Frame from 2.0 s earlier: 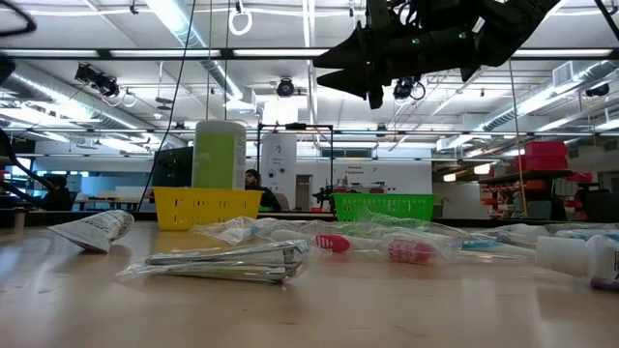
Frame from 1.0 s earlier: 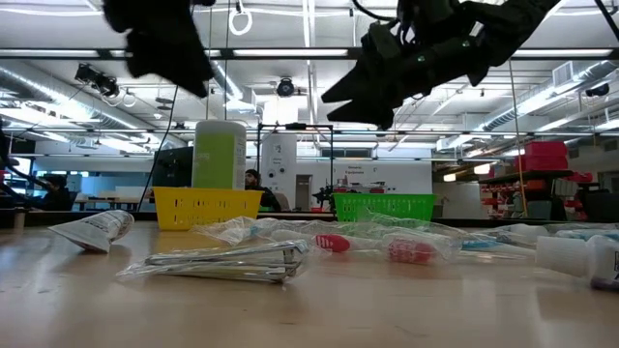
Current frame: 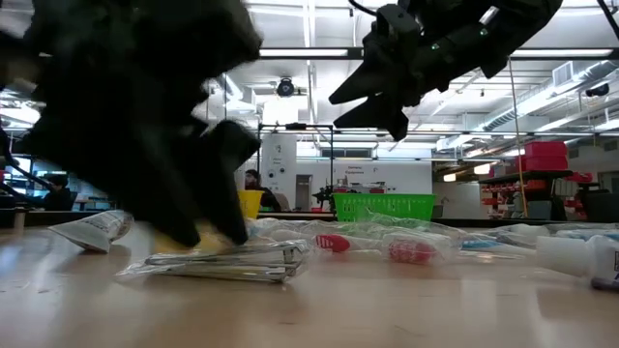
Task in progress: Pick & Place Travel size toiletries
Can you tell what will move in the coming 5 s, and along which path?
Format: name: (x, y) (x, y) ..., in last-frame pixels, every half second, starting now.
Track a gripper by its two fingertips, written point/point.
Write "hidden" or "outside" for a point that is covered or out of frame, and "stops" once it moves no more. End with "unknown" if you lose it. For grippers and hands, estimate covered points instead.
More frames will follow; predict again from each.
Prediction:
clear bag of sachets: (221, 262) (220, 212) (219, 163) (217, 170) (205, 206) hidden hidden hidden hidden hidden hidden
small white tube: (513, 235) (513, 235) (513, 235) (513, 235) (513, 235) (513, 235) (513, 235) (516, 235) (497, 215) (440, 164) (394, 138)
robot's left gripper: (242, 249)/(192, 253) (234, 285)/(218, 291) (231, 151)/(233, 151) (214, 174)/(219, 176) (208, 203)/(214, 205) (211, 199)/(218, 202) (279, 139)/(288, 137) (300, 123)/(309, 119) stops
robot's right gripper: (331, 100)/(335, 123) (331, 96)/(336, 118) (331, 100)/(336, 122) (331, 100)/(336, 121) (333, 101)/(336, 122) (357, 137)/(359, 152) (488, 188)/(498, 194) (504, 226)/(518, 229) (510, 247)/(519, 247) (457, 189)/(462, 194) (383, 130)/(388, 133)

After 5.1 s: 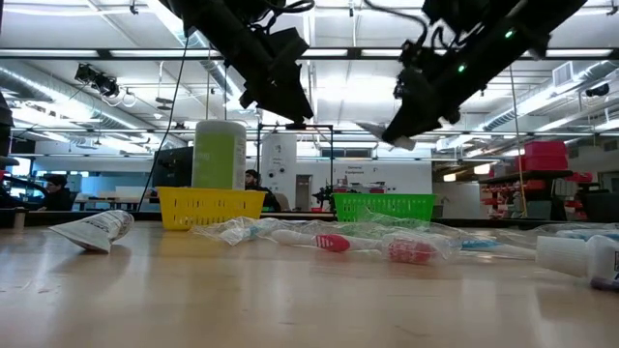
robot's right gripper: (383, 139)/(388, 140) (382, 187)/(387, 187) (390, 206)/(399, 205) (390, 161)/(400, 168) (421, 120)/(428, 149) (472, 246)/(469, 246) (472, 263)/(467, 259) (460, 208)/(459, 210) outside/(536, 6) outside outside

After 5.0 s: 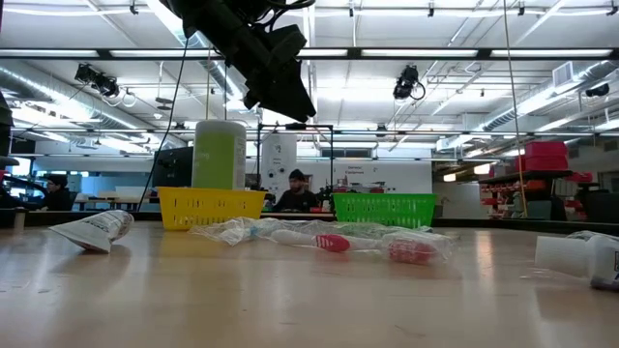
small clear packet of sachets: (418, 234) (418, 234) (418, 234) (418, 234) (418, 234) (418, 234) (418, 234) (418, 234) (418, 234) (418, 234) (385, 214)
robot's left gripper: (306, 120)/(314, 115) (306, 120)/(314, 115) (306, 120)/(314, 115) (307, 119)/(314, 115) (313, 105)/(314, 97) (260, 117)/(265, 108) (249, 118)/(262, 110) (247, 126)/(259, 119) (268, 152)/(281, 148) (301, 141)/(312, 136) (326, 135)/(330, 129)
robot's right gripper: outside outside outside outside (473, 82)/(477, 93) (388, 107)/(390, 119) (370, 146)/(371, 150) (385, 142)/(381, 152) (427, 195)/(408, 196) (435, 257)/(414, 251) (416, 248)/(411, 247)

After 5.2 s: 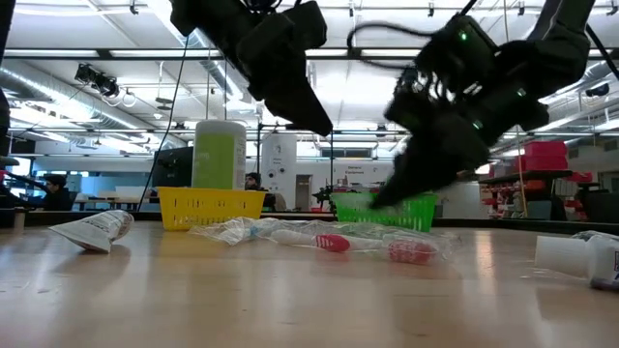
small clear packet of sachets: (372, 206) (362, 186) (352, 165) (336, 169) (255, 138) (228, 159) hidden hidden hidden hidden hidden
robot's left gripper: (328, 134)/(329, 129) (332, 158)/(332, 155) (333, 165)/(333, 165) (327, 170)/(327, 170) (244, 139)/(246, 140) (211, 160)/(212, 161) (200, 199)/(203, 199) (205, 197)/(209, 198) (249, 162)/(255, 160) (272, 134)/(278, 127) (263, 148)/(268, 143)
robot's right gripper: (372, 208)/(370, 209) (345, 165)/(344, 167) (341, 156)/(341, 158) (342, 158)/(341, 163) (339, 160)/(344, 167) (345, 167)/(347, 176) (349, 175)/(351, 184) (382, 154)/(380, 164) (471, 165)/(468, 179) (509, 99)/(492, 127) (602, 236)/(571, 244)

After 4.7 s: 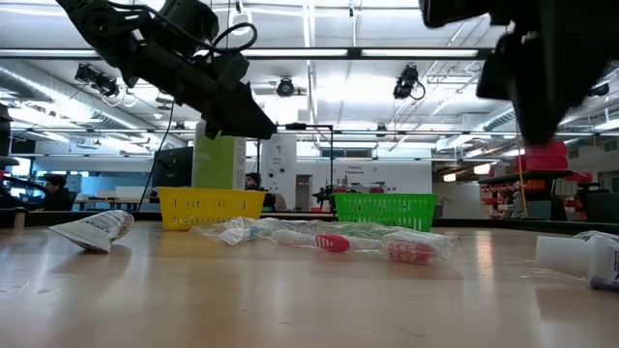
white-capped toothpaste tube: (590, 261) (593, 260) (589, 252) (530, 207) (425, 131) (396, 165) (385, 189) hidden hidden hidden hidden
robot's left gripper: (271, 136)/(277, 130) (259, 154)/(264, 149) (260, 153)/(265, 148) (260, 153)/(265, 148) (261, 152)/(266, 147) (257, 157)/(262, 151) (255, 159)/(260, 154) (256, 158)/(260, 154) (257, 158)/(261, 153) (256, 158)/(260, 154) (265, 146)/(270, 140)
robot's right gripper: (565, 112)/(537, 146) (617, 291)/(581, 281) (592, 296)/(577, 289) (472, 214)/(466, 215) (389, 134)/(388, 129) (377, 175)/(375, 169) (355, 205)/(354, 201) (351, 203)/(349, 197) (371, 154)/(369, 150) (426, 93)/(424, 99) (386, 116)/(386, 129)

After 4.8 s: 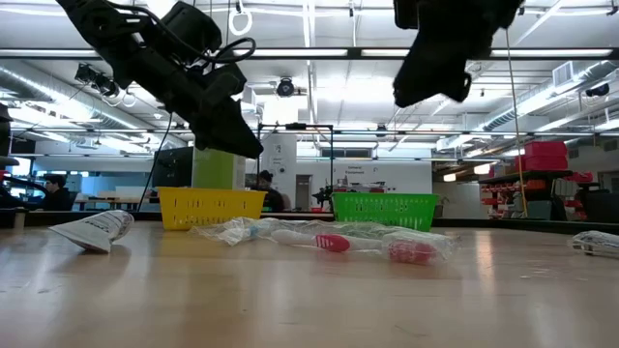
red toothbrush pack: (360, 243) (360, 243) (360, 243) (367, 241) (426, 170) (548, 48) hidden hidden hidden hidden hidden
robot's left gripper: (258, 157)/(262, 152) (272, 130)/(279, 124) (273, 124)/(280, 120) (275, 121)/(281, 117) (275, 122)/(281, 118) (274, 123)/(280, 119) (272, 128)/(278, 124) (272, 127)/(279, 122) (272, 127)/(279, 122) (275, 121)/(282, 116) (274, 122)/(281, 116)
robot's right gripper: (396, 91)/(398, 106) (356, 143)/(358, 157) (311, 223)/(321, 227) (318, 257)/(322, 254) (369, 180)/(369, 181) (504, 63)/(505, 66) outside outside outside outside outside

